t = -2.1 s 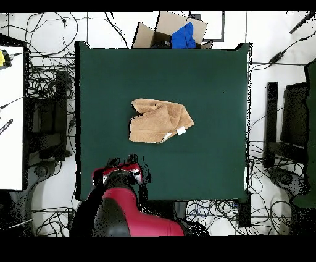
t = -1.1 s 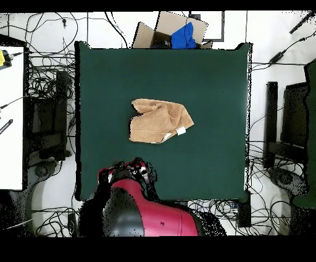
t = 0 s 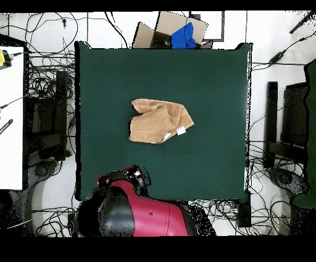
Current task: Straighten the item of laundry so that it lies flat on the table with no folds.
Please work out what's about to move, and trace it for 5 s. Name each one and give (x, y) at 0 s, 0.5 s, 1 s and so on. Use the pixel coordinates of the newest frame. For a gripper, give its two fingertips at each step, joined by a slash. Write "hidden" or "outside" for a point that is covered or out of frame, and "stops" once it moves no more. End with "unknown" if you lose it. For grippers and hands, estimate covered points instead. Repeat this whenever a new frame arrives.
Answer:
gripper: (121, 171)/(133, 167) (133, 160)/(145, 156) (133, 158)/(145, 155) (128, 161)/(140, 157) (126, 161)/(138, 158) (129, 160)/(140, 156) (132, 159)/(143, 156) (138, 161)/(149, 158) (158, 148)/(170, 145) (160, 143)/(171, 140) (157, 140)/(167, 137)

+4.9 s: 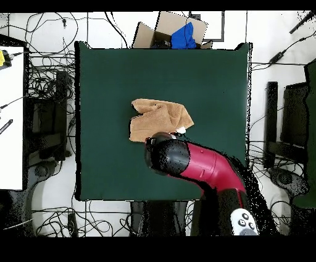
gripper: (158, 140)/(169, 137) (150, 142)/(160, 139) (138, 143)/(147, 140) (128, 144)/(138, 143) (128, 147)/(137, 147) (125, 146)/(134, 147) (117, 148)/(126, 152) (109, 150)/(117, 155) (118, 129)/(126, 135) (121, 111)/(129, 118) (123, 99)/(130, 107)

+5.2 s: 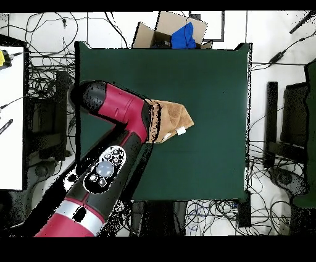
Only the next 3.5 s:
gripper: (123, 95)/(130, 103) (127, 91)/(133, 100) (134, 86)/(139, 95) (146, 77)/(150, 87) (158, 75)/(162, 85) (166, 70)/(170, 80) (165, 73)/(169, 83) (165, 78)/(168, 88)

